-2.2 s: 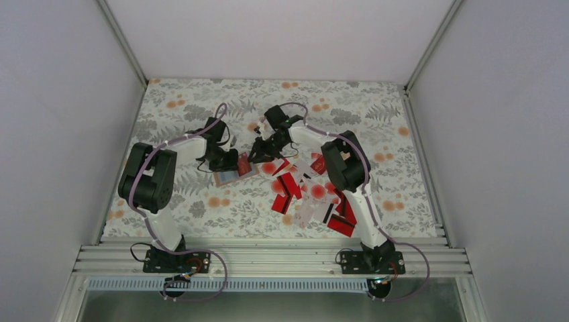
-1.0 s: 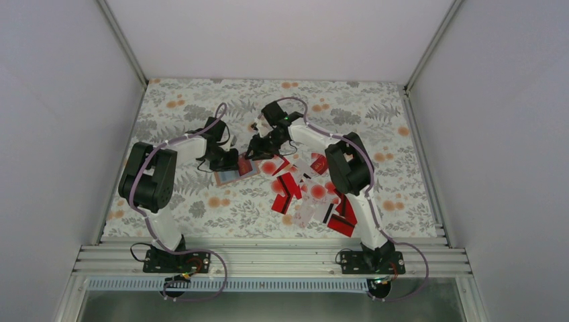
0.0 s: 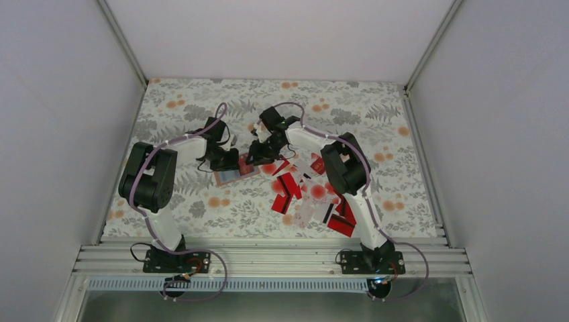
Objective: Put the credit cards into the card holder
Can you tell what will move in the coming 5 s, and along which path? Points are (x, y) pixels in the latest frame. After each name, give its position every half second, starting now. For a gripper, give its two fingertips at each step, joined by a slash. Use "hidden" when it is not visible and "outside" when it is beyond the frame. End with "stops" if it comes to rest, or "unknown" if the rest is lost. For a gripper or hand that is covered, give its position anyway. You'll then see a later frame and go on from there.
red credit card with lettering: (246, 164) (246, 164) (245, 163) (241, 161) (231, 168) stops
robot's left gripper: (239, 168)/(239, 168) (239, 168)/(239, 168) (239, 168)/(239, 168) (235, 163)/(235, 163) (213, 152)/(213, 152) (184, 148)/(209, 142) (213, 146)/(234, 146) (230, 152)/(249, 152) stops
robot's right gripper: (247, 163)/(254, 164) (247, 164)/(254, 165) (245, 164)/(251, 165) (241, 163)/(247, 164) (224, 164)/(229, 165) (217, 165)/(222, 165) (267, 159)/(278, 156) (285, 188)/(304, 180) (283, 198)/(303, 189) (282, 194)/(300, 186) (285, 193)/(299, 187)

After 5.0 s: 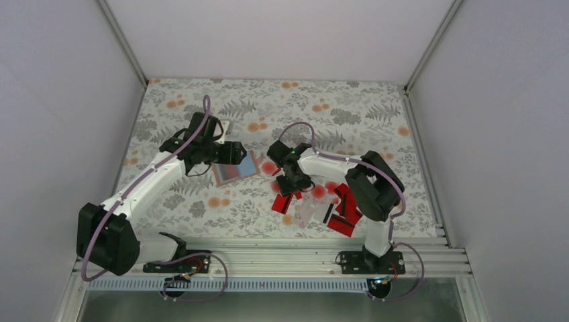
red credit card with black stripe: (289, 185) (289, 185) (285, 180) (270, 156) (265, 145) (263, 139) (262, 134) (258, 137) (229, 151) (227, 167) (230, 172)
robot's left gripper: (226, 152)/(246, 153) (226, 152)/(245, 153) (228, 153)/(247, 153) (239, 147)/(254, 144) (246, 137)/(257, 133) (252, 133)/(258, 131) (259, 133)/(261, 132) (257, 132)/(257, 132) (226, 149)/(226, 149) (225, 165)/(225, 165) (228, 169)/(229, 169)
robot's right gripper: (285, 193)/(299, 187) (285, 193)/(298, 187) (282, 187)/(295, 183) (268, 167)/(282, 164) (259, 149)/(273, 148) (258, 145)/(271, 145) (259, 143)/(272, 143) (259, 139)/(279, 140) (254, 145)/(268, 146) (246, 147)/(257, 149) (244, 150)/(253, 152)

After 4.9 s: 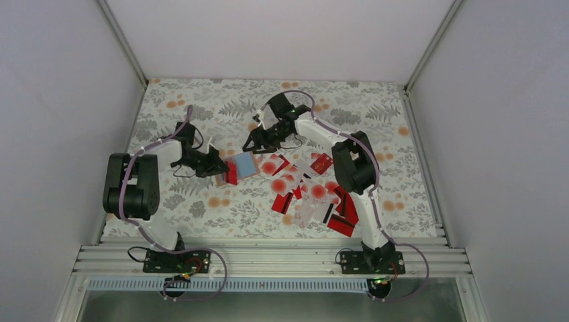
robot's right gripper: (244, 150)/(254, 152) (243, 151)/(252, 153) (244, 156)/(253, 158) (245, 157)/(253, 159) (245, 158)/(254, 160) stops

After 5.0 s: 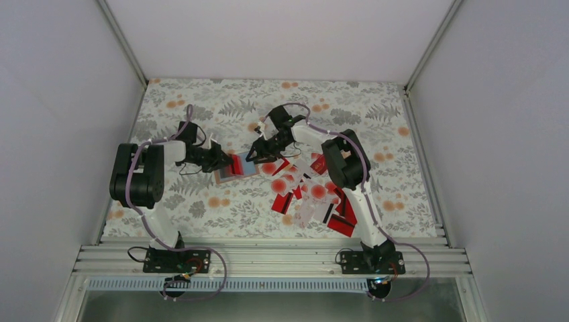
robot's left gripper: (233, 162)/(233, 161) (233, 161)/(233, 161) (237, 160)/(237, 160) (239, 160)/(239, 160) (232, 160)/(241, 155) (231, 161)/(241, 157) (234, 161)/(245, 157) (237, 162)/(247, 158) (239, 159)/(249, 155) (238, 158)/(249, 155) (236, 157)/(242, 156)

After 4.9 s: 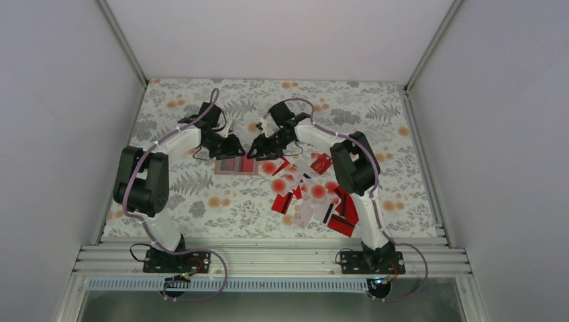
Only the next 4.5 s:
robot's left gripper: (235, 156)/(244, 154) (237, 161)/(238, 161) (238, 166)/(239, 166) (223, 154)/(232, 153) (208, 163)/(219, 160) (211, 164)/(220, 160) (217, 162)/(225, 157) (221, 158)/(228, 154) (228, 157)/(233, 155) (231, 155)/(233, 155)
robot's right gripper: (248, 158)/(256, 159) (247, 157)/(256, 160) (248, 159)/(256, 163) (249, 161)/(258, 164) (242, 160)/(248, 161) (235, 168)/(237, 169) (237, 168)/(239, 169) stops

